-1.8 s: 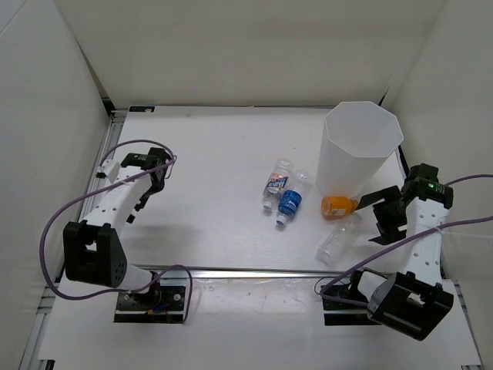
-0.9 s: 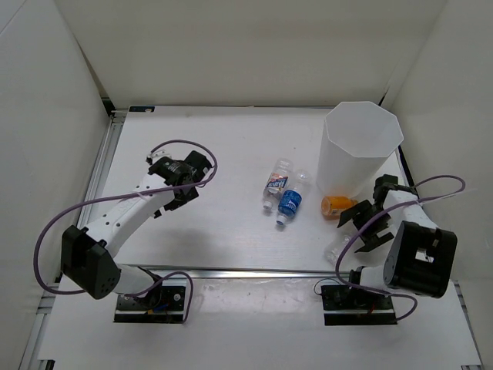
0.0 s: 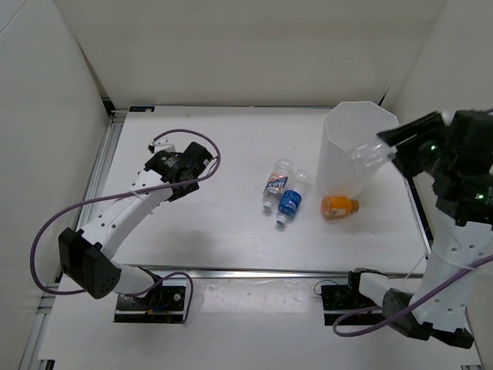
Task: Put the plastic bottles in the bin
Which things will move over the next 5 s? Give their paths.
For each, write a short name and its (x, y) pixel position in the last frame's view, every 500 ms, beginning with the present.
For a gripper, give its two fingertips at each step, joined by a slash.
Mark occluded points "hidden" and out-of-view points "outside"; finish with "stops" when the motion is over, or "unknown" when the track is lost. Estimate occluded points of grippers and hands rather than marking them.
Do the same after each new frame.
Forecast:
clear unlabeled bottle: (373, 153) (366, 140) hidden hidden hidden hidden hidden hidden hidden hidden hidden
clear bottle with multicolored label: (277, 183) (277, 183) (277, 183) (277, 183) (276, 184) (273, 185) (264, 144) (296, 91) (346, 90) (359, 125) (362, 148)
clear bottle with blue label: (291, 199) (291, 199) (291, 199) (291, 199) (291, 199) (294, 199) (294, 199) (286, 198) (276, 196) (271, 195) (269, 195)
robot's left gripper: (154, 199)/(181, 188) (175, 175)/(206, 174) (222, 157)/(250, 157) (253, 163)/(276, 161) (269, 165)/(292, 167) (267, 177)/(287, 179) (253, 154)/(266, 151) (292, 49)/(303, 46) (345, 82)/(357, 83) (343, 92)/(364, 95) (251, 99)/(275, 99)
robot's right gripper: (379, 135)/(388, 153) (368, 95)/(388, 118) (369, 109)/(392, 132) (366, 135)/(390, 157) (363, 137)/(387, 159) (362, 137)/(386, 159) (364, 137)/(388, 159) (387, 131)/(409, 158) (414, 136)/(440, 165) (406, 144)/(433, 172) (387, 155)/(412, 181)

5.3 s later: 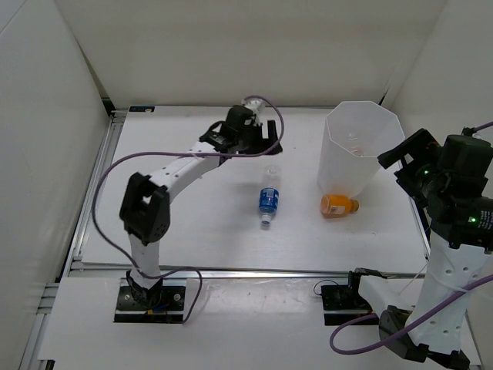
clear bottle with blue label: (269, 195) (269, 195) (279, 171) (298, 122) (331, 90) (356, 137) hidden hidden hidden hidden hidden
robot's left gripper: (259, 149)/(281, 149) (259, 181)/(281, 182) (276, 175)/(292, 174) (285, 81)/(302, 81) (324, 48)/(339, 51) (344, 83)/(363, 89) (253, 103)/(279, 108) (206, 144)/(233, 147) (196, 160)/(224, 163) (202, 171)/(228, 176) (204, 175)/(230, 182)
robot's right gripper: (381, 156)/(405, 181) (380, 156)/(405, 181) (380, 154)/(404, 179) (383, 154)/(407, 180) (391, 154)/(415, 181) (397, 159)/(421, 187) (393, 154)/(409, 186) (366, 181)/(378, 211) (338, 214)/(343, 241) (336, 208)/(336, 233) (336, 197)/(336, 221)

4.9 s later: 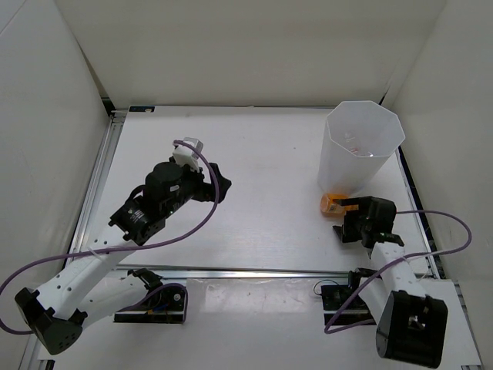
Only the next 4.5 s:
small orange bottle: (339, 206) (339, 202) (338, 200) (337, 200) (337, 200) (339, 198) (340, 197) (343, 169) (381, 87) (357, 110)
robot's left gripper: (203, 175)/(230, 181) (204, 177)/(230, 184) (204, 179)/(230, 184) (199, 180)/(226, 183) (198, 184)/(224, 187) (199, 185)/(225, 188) (198, 187)/(225, 189) stops
robot's right gripper: (335, 200)/(335, 224) (339, 188)/(339, 211) (338, 194)/(338, 206) (335, 196)/(337, 218) (336, 192)/(338, 216) (337, 188)/(337, 210) (336, 186)/(337, 203) (333, 170)/(336, 188) (390, 58)/(391, 77) (373, 76)/(379, 102)

